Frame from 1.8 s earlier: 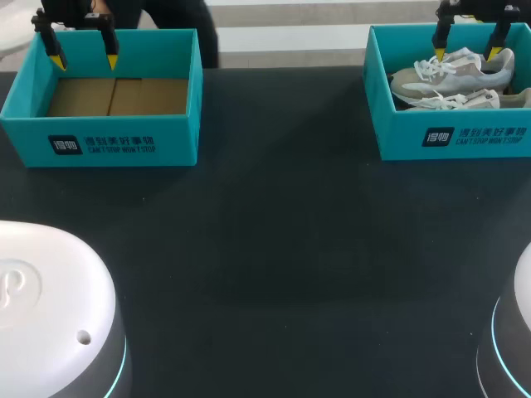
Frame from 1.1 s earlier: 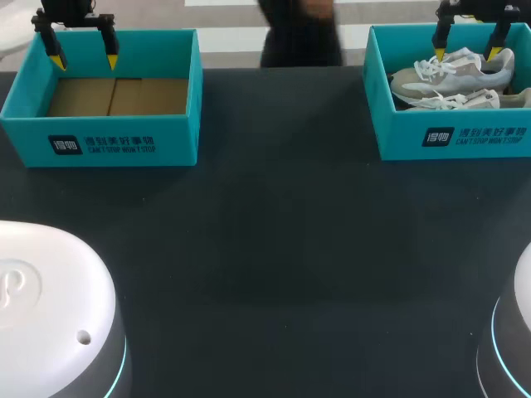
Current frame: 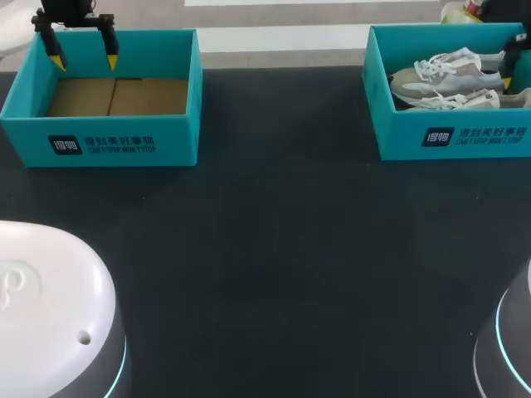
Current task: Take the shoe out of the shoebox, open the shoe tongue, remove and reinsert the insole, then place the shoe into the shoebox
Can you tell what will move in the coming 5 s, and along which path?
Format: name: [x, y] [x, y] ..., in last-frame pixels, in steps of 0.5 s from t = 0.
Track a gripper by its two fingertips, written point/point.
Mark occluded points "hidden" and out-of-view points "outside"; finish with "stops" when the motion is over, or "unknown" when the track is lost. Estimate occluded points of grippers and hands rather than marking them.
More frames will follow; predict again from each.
white sneaker: [470, 114] [470, 114] [470, 114] [472, 105] [476, 82] [481, 58] [477, 29] [447, 34] [411, 47] [366, 82] [305, 148]
robot's right gripper: [506, 88]/outside [514, 101]/outside [521, 107]/outside [523, 115]/outside outside outside outside outside [498, 28]/[502, 27] [452, 73]/[457, 72] [398, 133]/[403, 132]

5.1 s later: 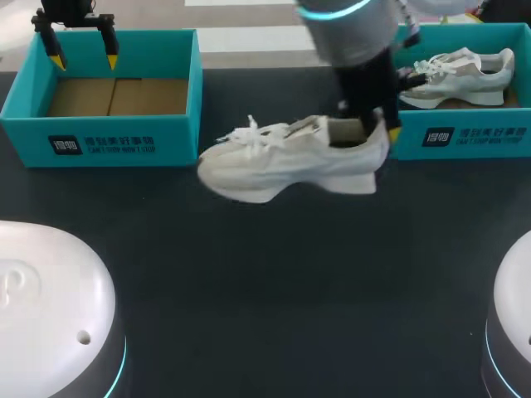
white sneaker: [293, 161] [263, 191] [257, 196] [250, 208] [255, 225] [263, 240] [265, 246] stops
robot's right gripper: [385, 143]/[390, 141] [354, 179]/[359, 177] [349, 178]/[354, 176] [337, 195]/[342, 193] [337, 210]/[342, 209] [341, 226]/[345, 225] [340, 236]/[347, 234] [314, 225]/[352, 210] [310, 225]/[343, 192] [314, 227]/[334, 188] [331, 232]/[342, 191]

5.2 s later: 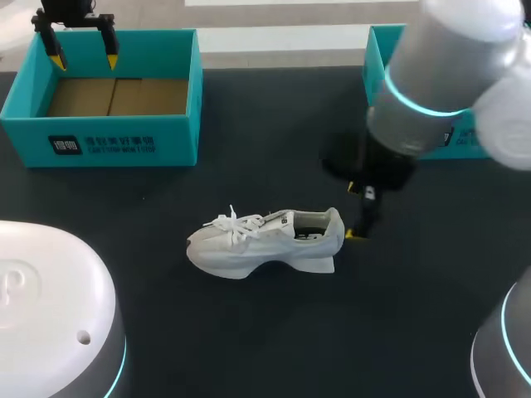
robot's right gripper: [352, 239]/[354, 198] [384, 238]/[376, 198] [388, 248]/[377, 206] [390, 249]/[380, 207] [399, 259]/[388, 218] [394, 258]/[385, 219] [394, 259]/[385, 219] [368, 255]/[362, 217] [340, 258]/[337, 221] [325, 263]/[323, 225] [314, 266]/[313, 231]

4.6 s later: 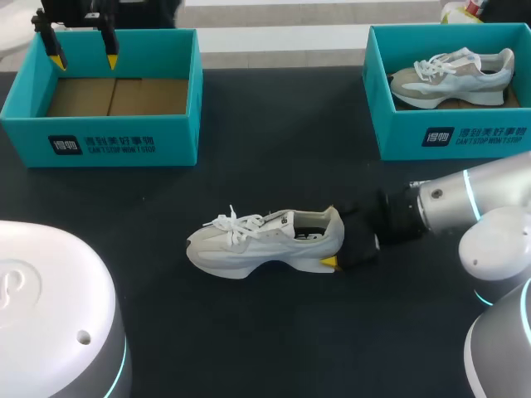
robot's left gripper: [68, 70]/[111, 69] [68, 70]/[111, 69] [68, 70]/[111, 69] [68, 70]/[111, 69] [68, 72]/[112, 71] [110, 95]/[155, 92] [147, 127]/[194, 128] [146, 127]/[193, 128] [170, 137]/[217, 139] [229, 184]/[278, 189] [247, 201]/[296, 205]

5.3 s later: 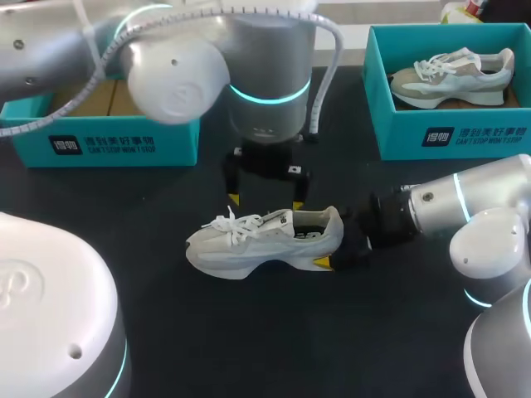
robot's left gripper: [242, 202]/[290, 207] [251, 217]/[297, 224] [246, 226]/[289, 234] [242, 225]/[271, 229] [249, 220]/[251, 220] [211, 230]/[214, 229] [183, 251]/[192, 249] [167, 248]/[209, 241] [171, 206]/[217, 212] [216, 172]/[245, 189] [259, 180]/[260, 183]

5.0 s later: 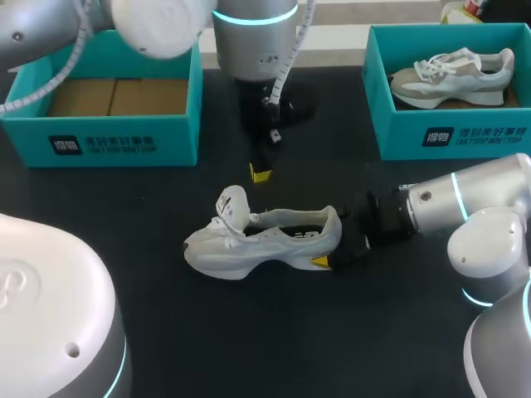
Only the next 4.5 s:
robot's left gripper: [259, 180]/[260, 183] [262, 183]/[262, 183] [276, 208]/[275, 208] [281, 224]/[280, 224] [281, 228]/[281, 229] [288, 231]/[288, 232] [284, 247]/[284, 247] [286, 247]/[285, 247] [285, 247]/[282, 256] [285, 250]/[283, 255]

